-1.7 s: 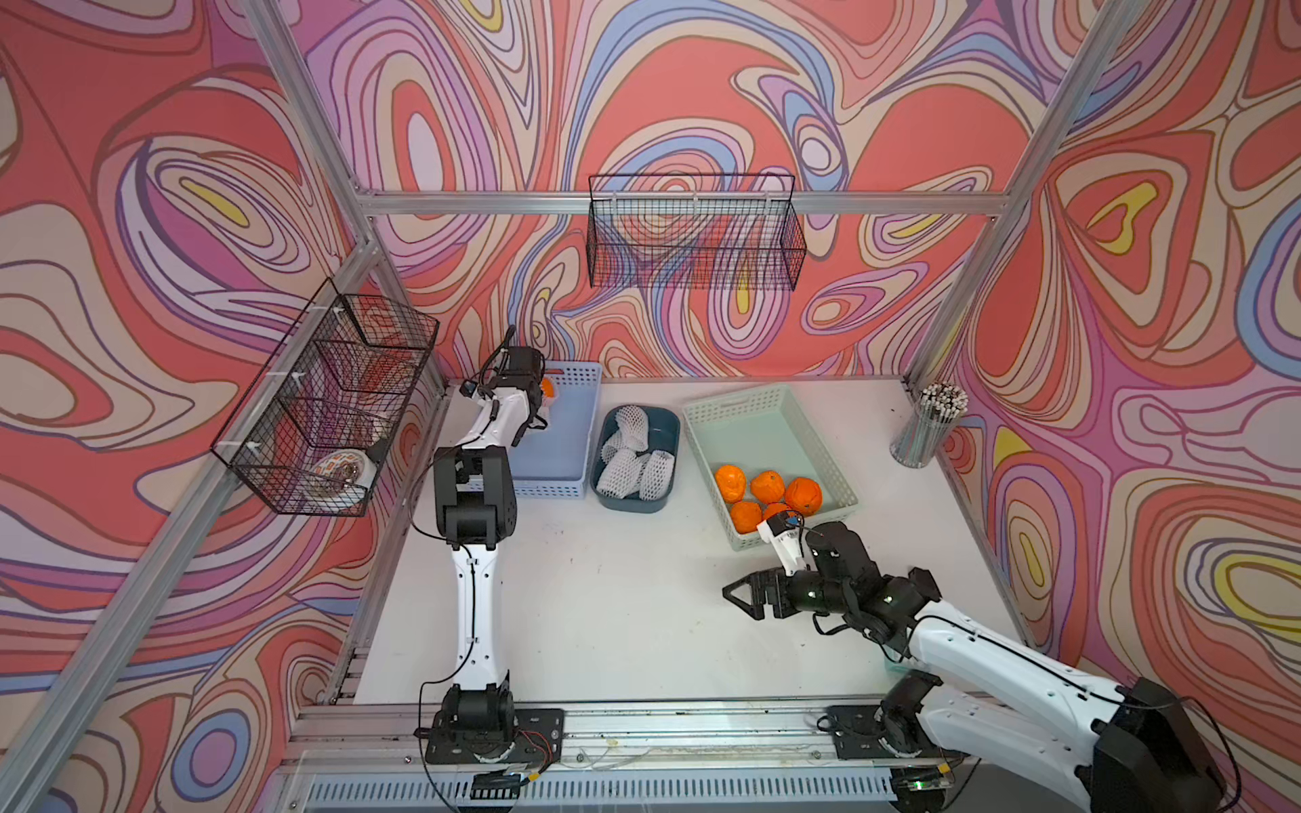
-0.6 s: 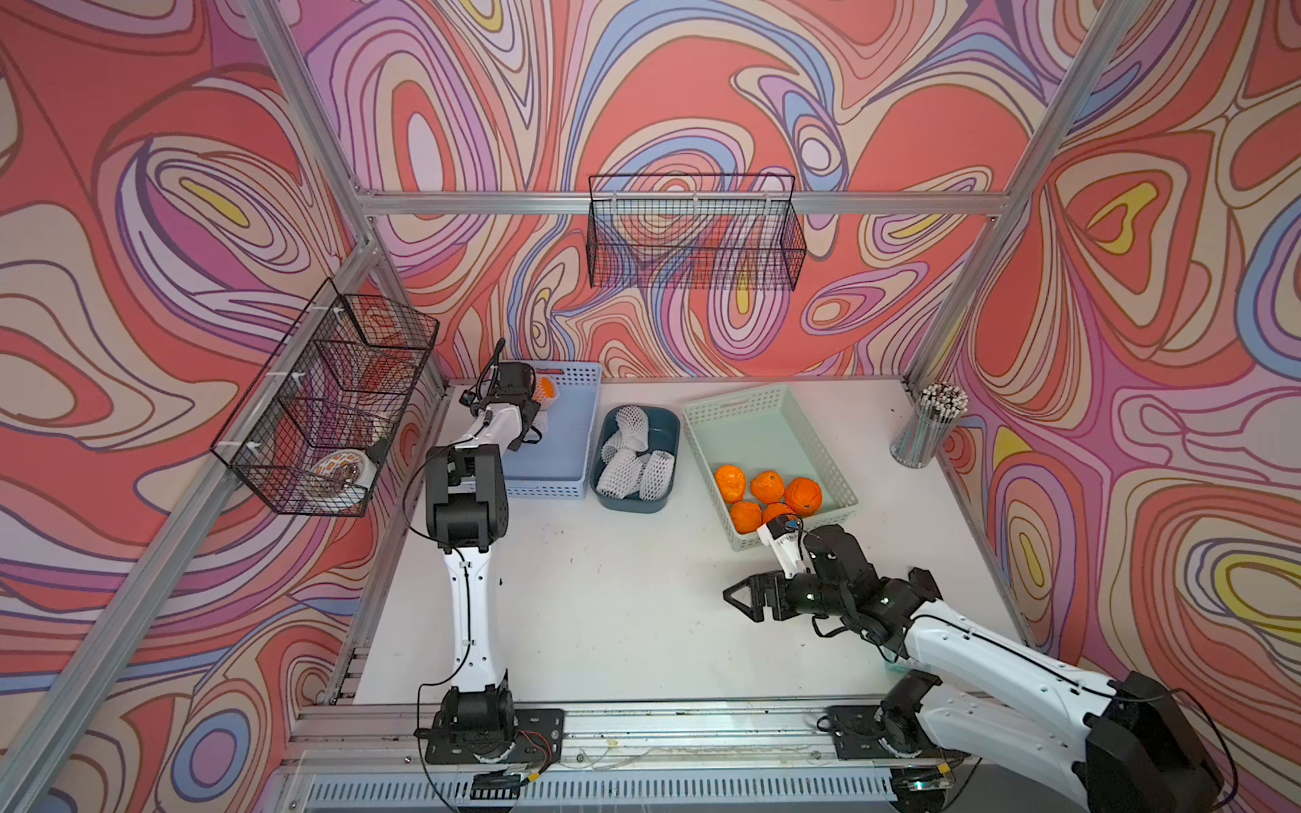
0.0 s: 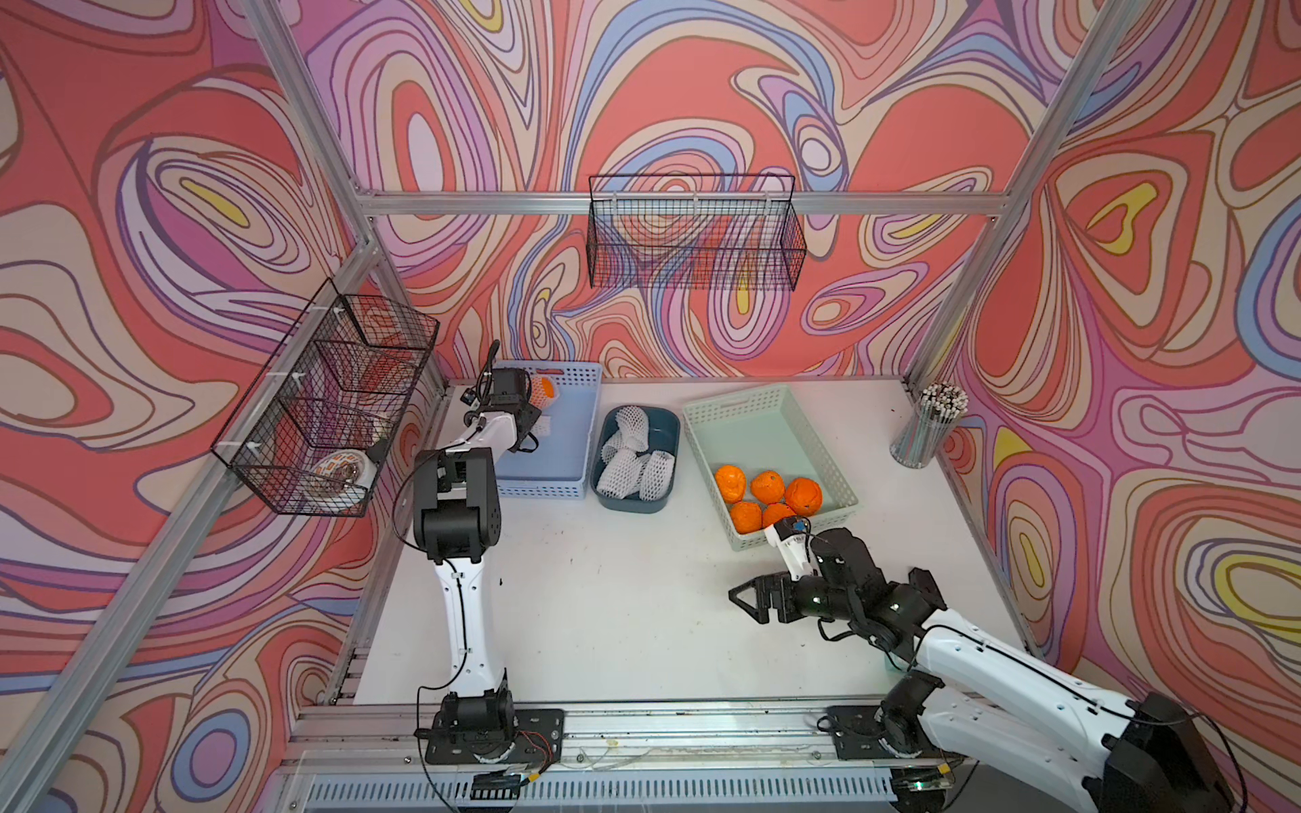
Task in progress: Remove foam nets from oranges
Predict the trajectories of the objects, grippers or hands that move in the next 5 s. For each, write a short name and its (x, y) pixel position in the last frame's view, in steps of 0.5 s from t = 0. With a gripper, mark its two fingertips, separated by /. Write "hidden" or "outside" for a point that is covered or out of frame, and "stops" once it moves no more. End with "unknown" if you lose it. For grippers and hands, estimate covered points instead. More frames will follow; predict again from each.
orange: (535, 423) (541, 413) (554, 411) (580, 440) (608, 511) (630, 578) (638, 606) (635, 604) (633, 599) stops
white foam net: (539, 423) (545, 414) (558, 413) (583, 443) (610, 515) (632, 583) (640, 612) (637, 609) (635, 604) (630, 600) (627, 593)
robot's left gripper: (510, 434)/(525, 412) (507, 424)/(524, 403) (530, 405)/(552, 389) (547, 428)/(573, 415) (589, 504)/(616, 499) (611, 577)/(638, 576) (624, 592)/(660, 590) (603, 586)/(648, 585) (585, 579)/(632, 579) (567, 581)/(605, 579) (578, 600)/(609, 598)
robot's right gripper: (730, 595)/(764, 586) (733, 595)/(768, 587) (733, 594)/(768, 587) (732, 590)/(767, 585) (726, 594)/(761, 589) (716, 599)/(751, 595) (711, 604)/(747, 600) (704, 603)/(739, 597) (673, 622)/(705, 611) (637, 609)/(663, 598) (633, 609)/(651, 601)

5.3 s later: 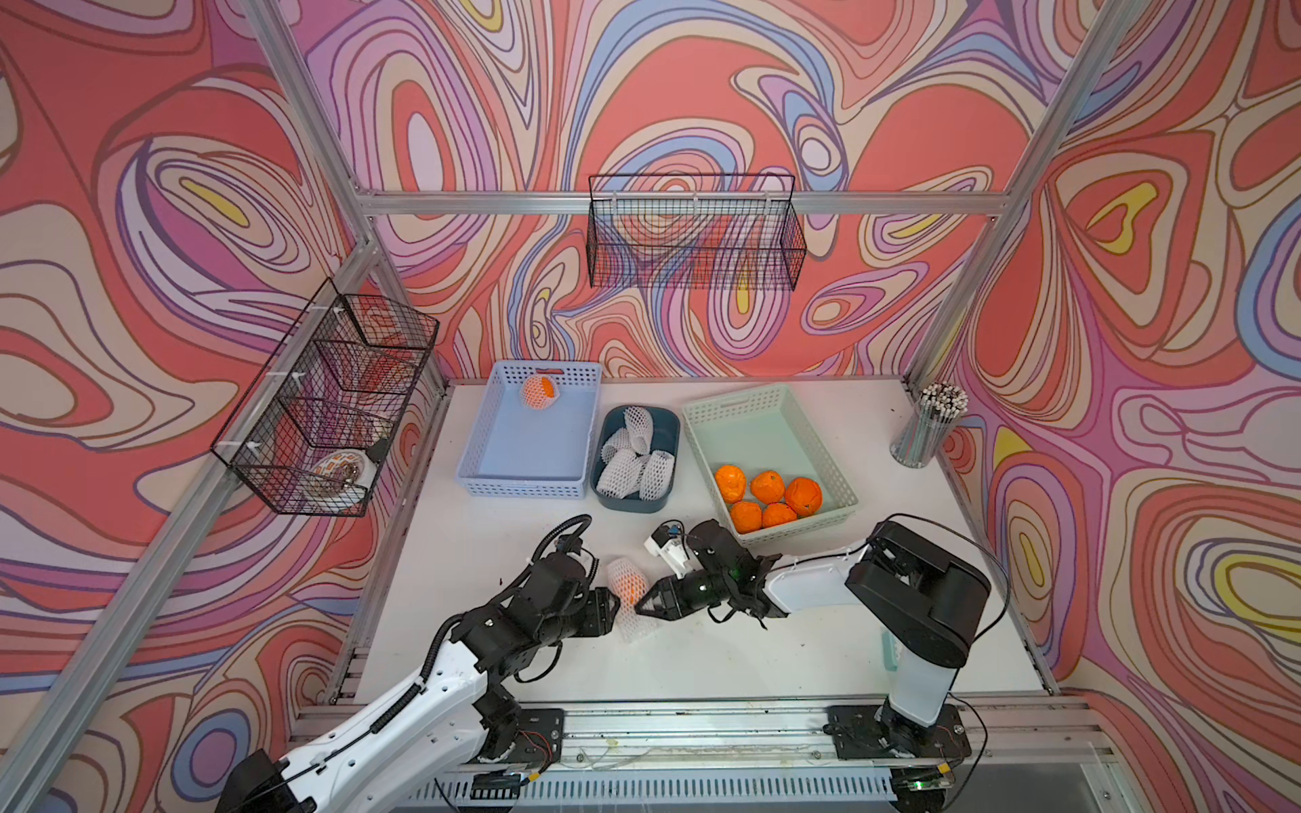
orange: (630, 585) (636, 583) (642, 585) (669, 564) (675, 565) (676, 566) (679, 569) (681, 577) (683, 584) (684, 591) (690, 596)
white foam net: (628, 587) (636, 585) (642, 585) (663, 568) (669, 567) (671, 568) (675, 569) (677, 575) (680, 581) (684, 584) (692, 585)
robot's left gripper: (590, 603)/(618, 601) (599, 602)/(625, 602) (599, 587)/(627, 590) (625, 580)/(658, 603) (634, 576)/(662, 612) (648, 580)/(671, 617) (657, 579)/(676, 612) (674, 590)/(677, 595) (674, 589)/(675, 591) (679, 580)/(680, 582) (693, 571)/(694, 573)
robot's right gripper: (636, 609)/(643, 607) (638, 603)/(640, 603) (643, 602)/(644, 603) (670, 580)/(671, 580) (676, 580)/(677, 581) (676, 581)/(677, 582) (676, 585)/(678, 587) (677, 588)/(680, 590) (682, 586)/(695, 590) (702, 590)/(722, 587) (697, 599)/(714, 591)

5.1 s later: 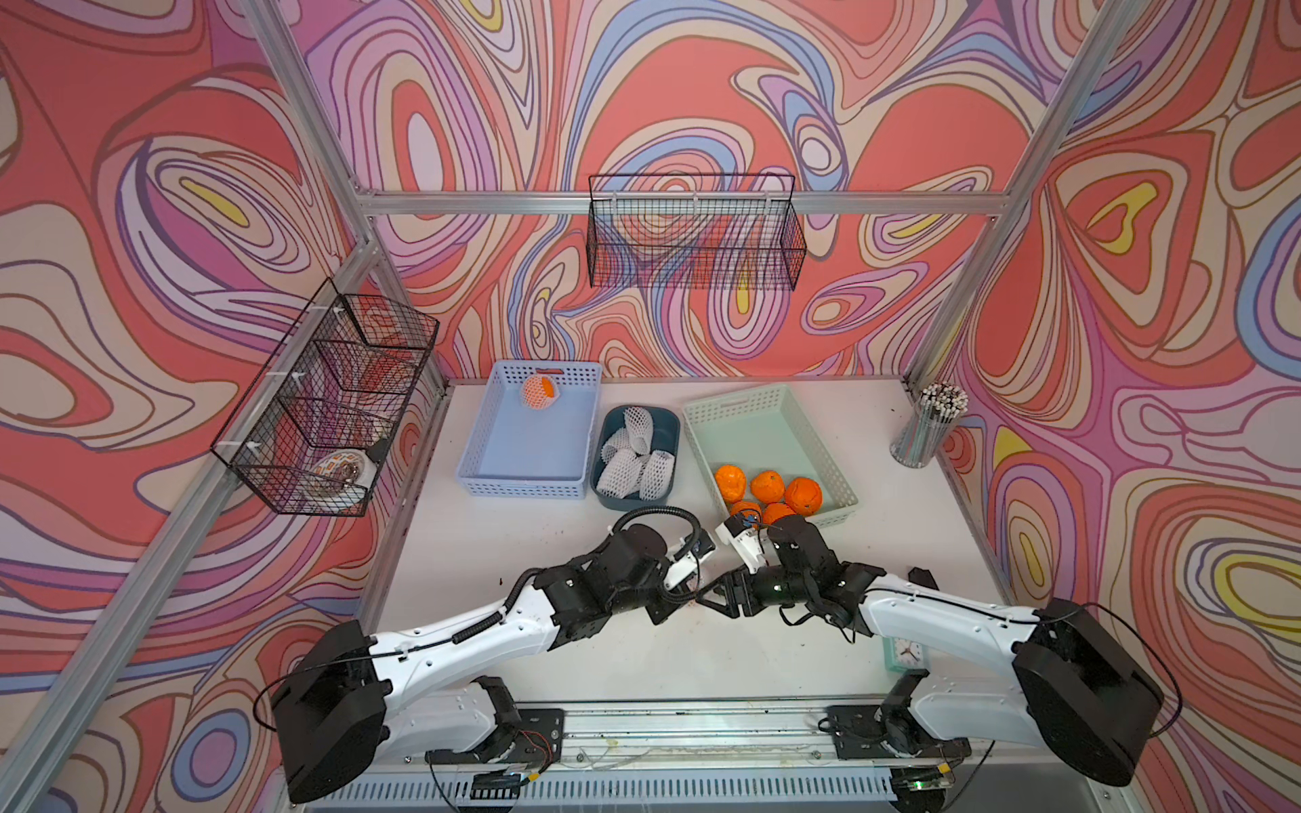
orange: (691, 598) (690, 596) (688, 592) (685, 586) (679, 582) (673, 583) (668, 583) stops
white foam net: (693, 585) (693, 584) (691, 581) (685, 577) (673, 573) stops
robot's left gripper: (693, 573)/(694, 575) (696, 579)/(697, 580) (698, 583)/(699, 584) (696, 572)/(699, 576) (659, 548)/(684, 575) (625, 561)/(659, 588) (639, 572)/(669, 600) (646, 572)/(674, 598) (643, 567)/(673, 591) (652, 579)/(676, 597) (663, 577)/(678, 589)
robot's right gripper: (696, 598)/(713, 589) (694, 593)/(711, 585) (694, 586)/(703, 582) (695, 584)/(696, 584) (687, 576)/(688, 576) (684, 578)/(685, 578) (680, 579)/(681, 579) (681, 585)/(682, 585) stops

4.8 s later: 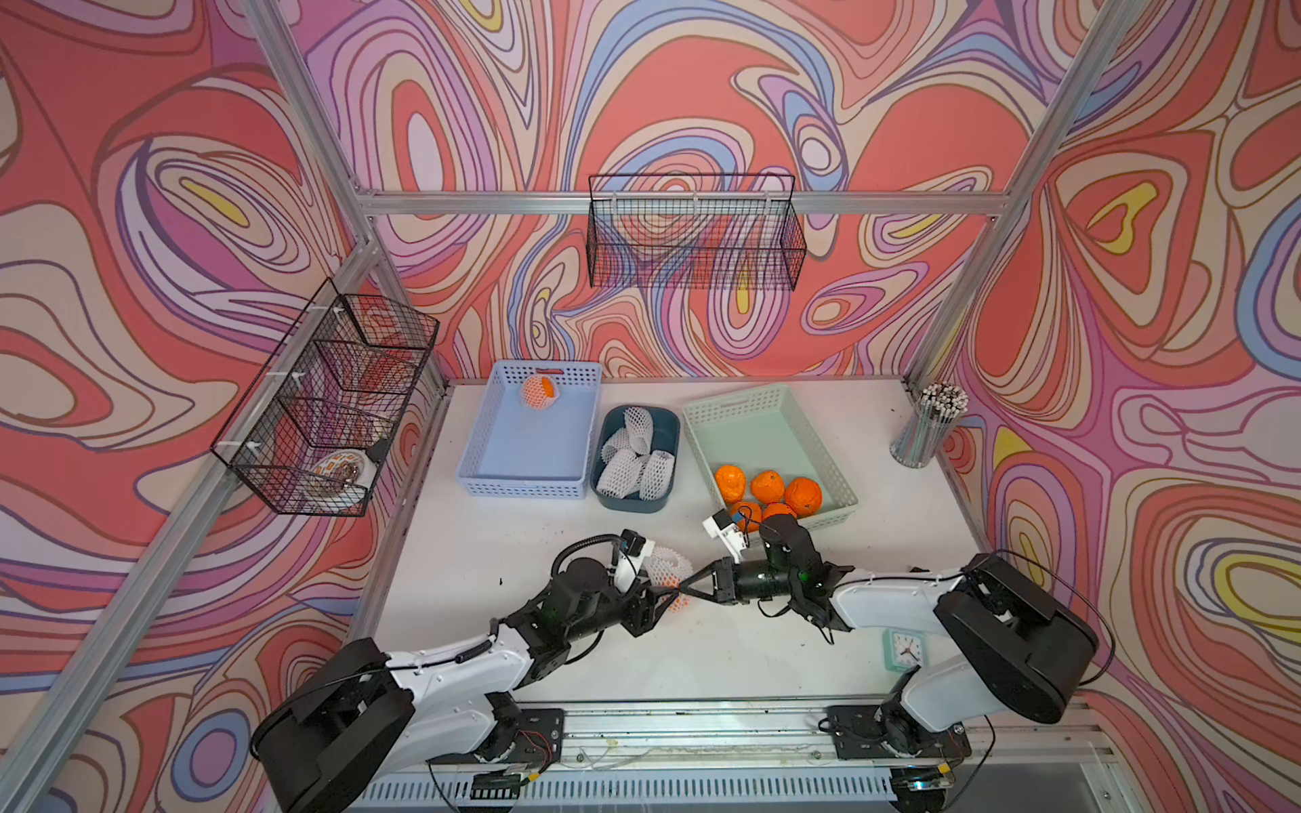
orange: (667, 591) (668, 595) (680, 591) (685, 590) (688, 591) (689, 591) (688, 590) (688, 590) (690, 591) (696, 585) (714, 575)
white foam net: (667, 573) (674, 575) (688, 565) (690, 550) (688, 534) (677, 516) (653, 496) (636, 477) (631, 462) stops
robot's left gripper: (659, 577)/(678, 593) (669, 583)/(675, 588) (687, 571)/(688, 572) (692, 577)/(694, 578) (688, 552)/(690, 553) (663, 510)/(665, 510) (633, 492)/(635, 492) (634, 478)/(637, 478) (630, 458)/(633, 458) (631, 443)/(634, 444) (637, 434)/(642, 435)
robot's right gripper: (680, 588)/(681, 588) (680, 590)/(681, 590) (692, 586)/(704, 585) (703, 583)/(717, 580) (703, 578)/(722, 572) (698, 592)/(730, 579) (673, 608)/(710, 593) (673, 601)/(710, 589) (672, 595)/(701, 584) (682, 591)/(704, 583) (705, 577)/(728, 568)

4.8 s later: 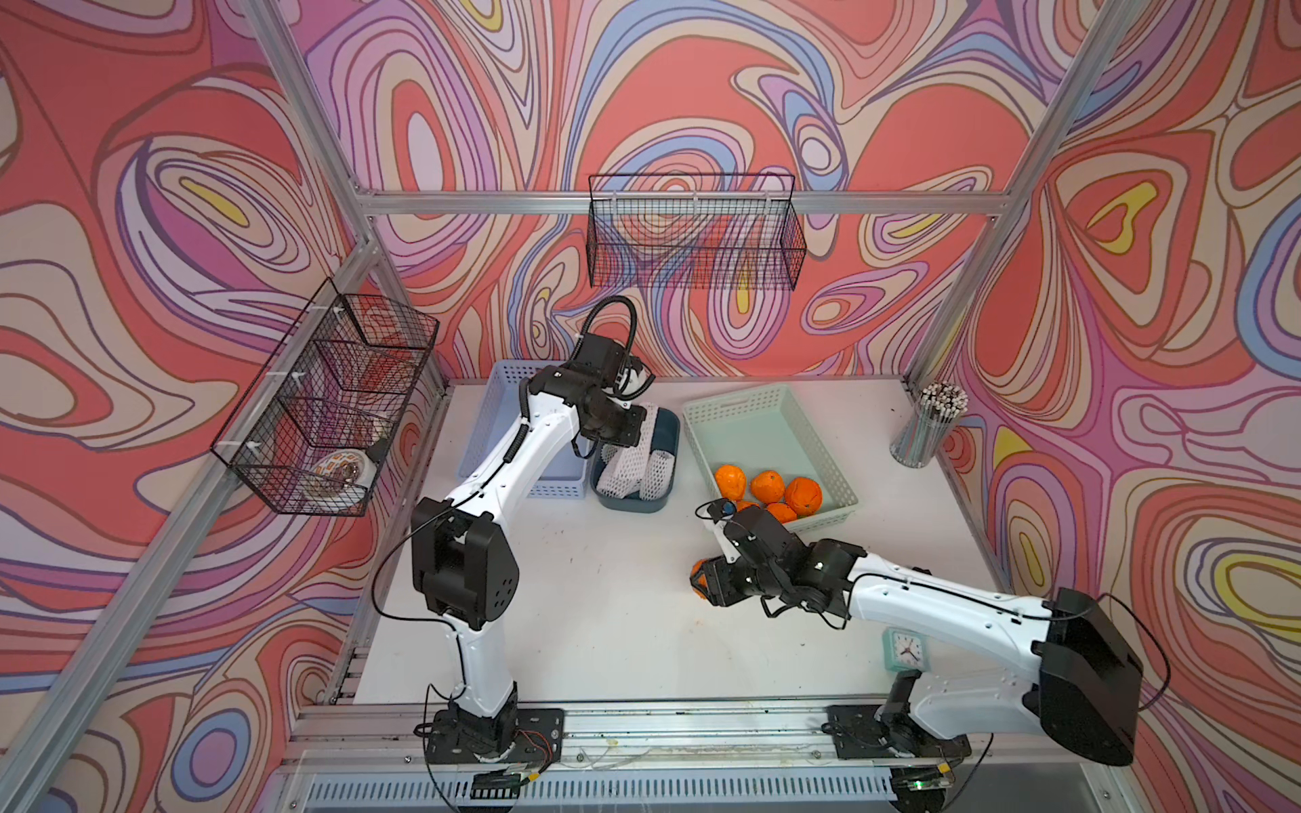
orange: (705, 577) (726, 571) (742, 557) (746, 548) (742, 547) (740, 547) (743, 545) (748, 544) (753, 542) stops
robot's left gripper: (635, 436)/(640, 437) (637, 426)/(649, 428) (627, 424)/(657, 430) (614, 416)/(660, 423) (608, 435)/(653, 442) (590, 438)/(637, 450) (586, 438)/(634, 449) (572, 446)/(615, 441) (598, 442)/(624, 436) (602, 447)/(607, 447) (596, 445)/(600, 446)
robot's right gripper: (693, 581)/(716, 572) (717, 575)/(741, 566) (731, 553)/(756, 547) (733, 547)/(756, 542) (729, 545)/(752, 541) (726, 547)/(749, 542) (730, 546)/(753, 541) (743, 540)/(767, 536) stops

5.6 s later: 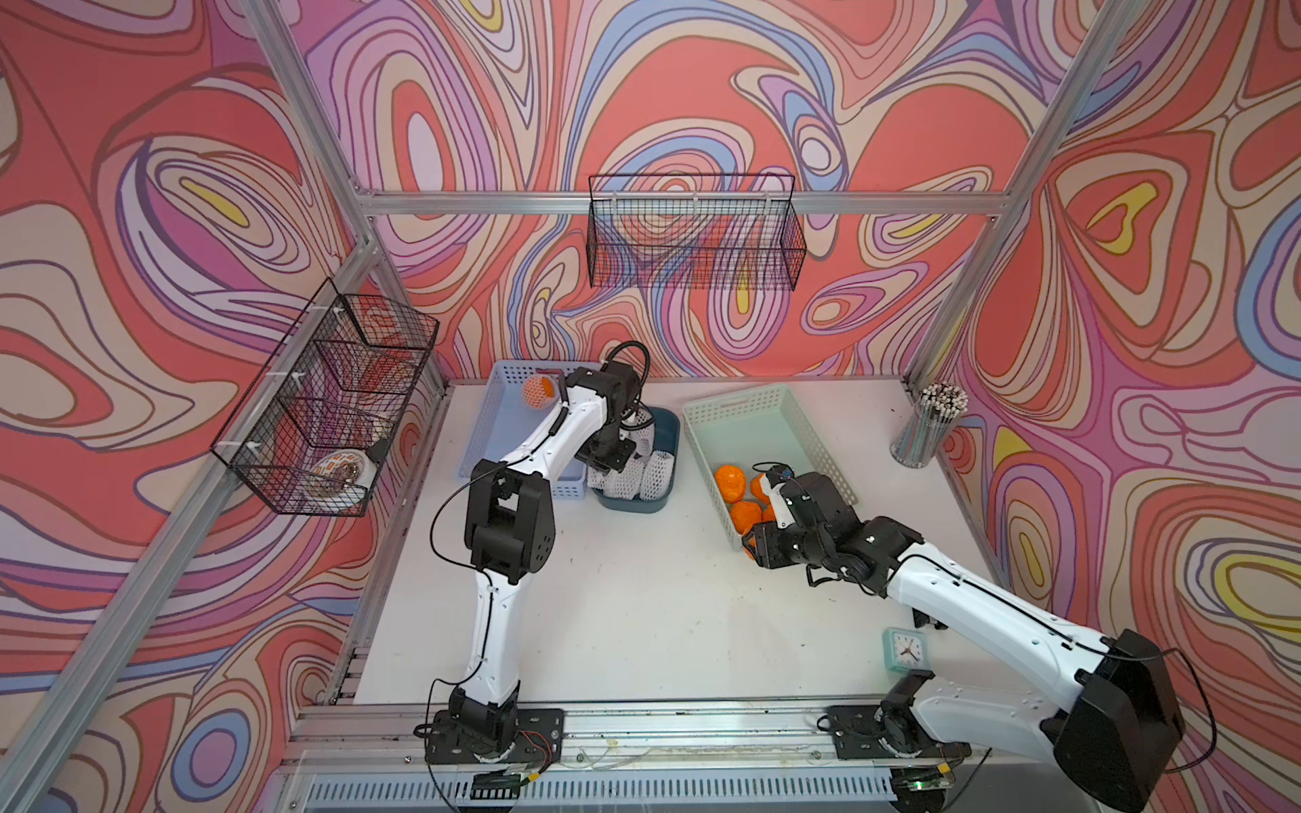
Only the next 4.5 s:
orange: (758, 541) (758, 541) (759, 539) (763, 526) (763, 487) (758, 458) (756, 447) stops
robot's left gripper: (604, 470)/(608, 472) (612, 479)/(624, 484) (611, 473)/(642, 480) (609, 477)/(642, 481) (574, 436)/(626, 447) (537, 442)/(595, 451) (527, 449)/(585, 451) (512, 426)/(565, 416) (510, 415)/(554, 399) (519, 416)/(555, 396)
robot's right gripper: (745, 540)/(769, 536) (745, 538)/(769, 534) (746, 538)/(770, 534) (750, 530)/(774, 528) (754, 480)/(778, 480) (745, 446)/(767, 447) (734, 454)/(775, 456) (762, 436)/(808, 438) (746, 500)/(786, 492) (749, 534)/(787, 526)

